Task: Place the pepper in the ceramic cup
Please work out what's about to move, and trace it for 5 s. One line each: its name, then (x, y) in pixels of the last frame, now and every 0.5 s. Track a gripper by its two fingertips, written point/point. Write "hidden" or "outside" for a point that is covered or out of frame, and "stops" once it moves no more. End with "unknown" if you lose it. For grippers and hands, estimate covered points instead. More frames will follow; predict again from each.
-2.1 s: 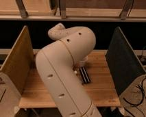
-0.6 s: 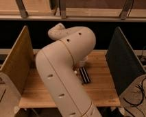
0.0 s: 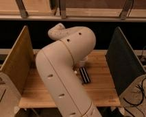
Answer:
robot's right gripper: (62, 57)/(73, 49) (58, 57)/(69, 50) (54, 61)/(64, 51) (50, 67)/(59, 56) (49, 68)/(59, 56) (44, 73)/(54, 61) (42, 77)/(51, 65) (42, 78)/(51, 66) (42, 82)/(51, 71) (43, 84)/(52, 74) (46, 84)/(53, 75)

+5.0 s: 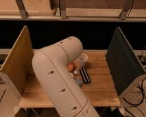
robot's right gripper: (46, 84)/(53, 75) (50, 81)/(53, 79) (51, 79)/(52, 79) (45, 71)/(46, 70) (46, 57)/(47, 57) (49, 54)/(49, 53) (52, 48)/(52, 47) (61, 38)/(62, 38) (62, 38)/(63, 38) (77, 35)/(78, 34) (81, 40)/(82, 40)

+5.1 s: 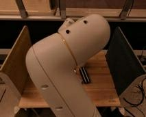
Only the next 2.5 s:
robot's right gripper: (78, 43)/(79, 42) (75, 45)/(76, 45) (75, 44)/(76, 44) (79, 45)/(80, 45) (78, 47)/(82, 46) (74, 47)/(86, 45)

